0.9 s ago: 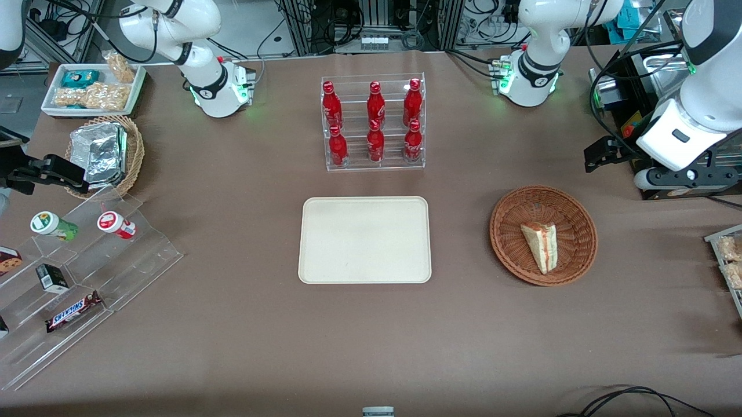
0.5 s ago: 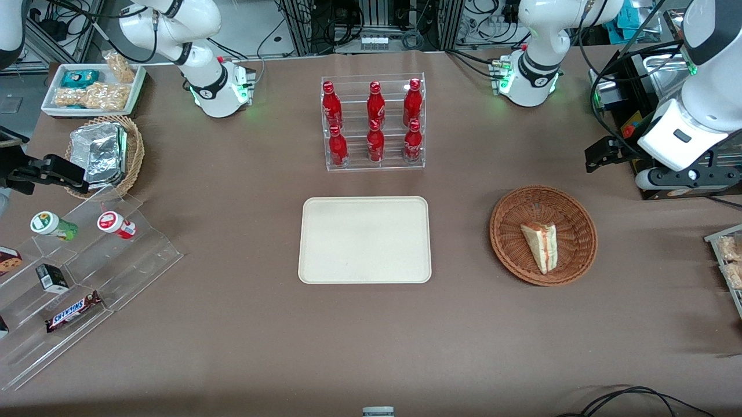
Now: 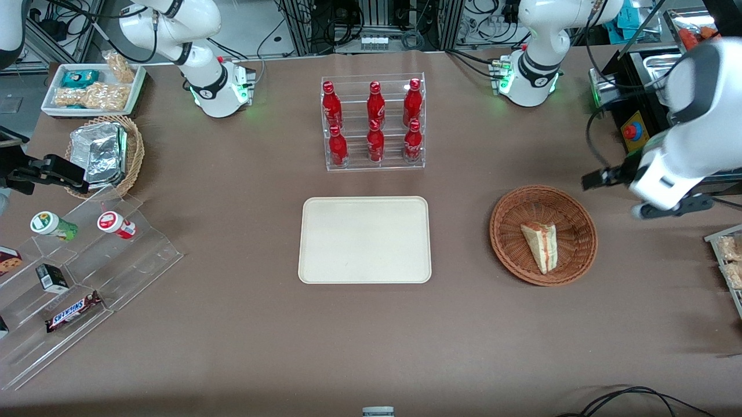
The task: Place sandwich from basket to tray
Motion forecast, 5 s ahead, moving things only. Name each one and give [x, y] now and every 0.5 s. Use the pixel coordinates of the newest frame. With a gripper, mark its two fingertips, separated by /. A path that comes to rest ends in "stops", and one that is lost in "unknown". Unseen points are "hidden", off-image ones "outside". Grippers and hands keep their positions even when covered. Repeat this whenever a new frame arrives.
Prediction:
wedge sandwich: [540, 246] [540, 246] [540, 246] [540, 246] [540, 246] [542, 247] [529, 243] [439, 249] [376, 248] [373, 246] [370, 244]
gripper: [584, 188]/[622, 180] [546, 213]/[572, 195] [546, 222]/[569, 203] [541, 238]/[566, 219] [534, 246]/[558, 229] [539, 244]/[550, 236] [529, 237]/[533, 234] [436, 237]/[440, 235] [369, 238]/[375, 237] [362, 238]/[389, 233] [464, 224]/[502, 210]

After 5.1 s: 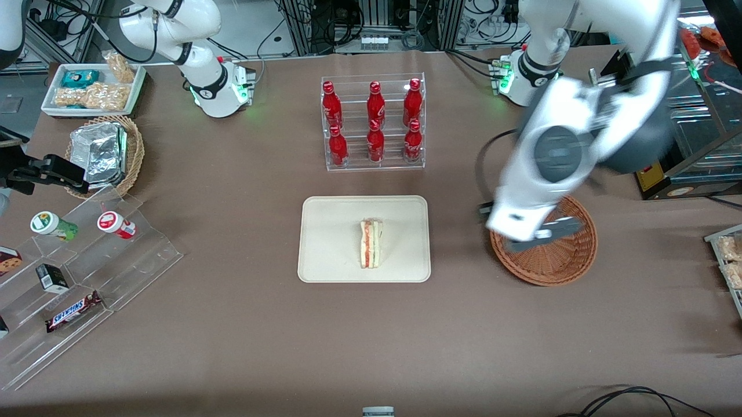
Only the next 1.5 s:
gripper: [488, 218]/[526, 204] [602, 169]/[647, 154] [589, 152]/[636, 141] [593, 145]/[639, 133]

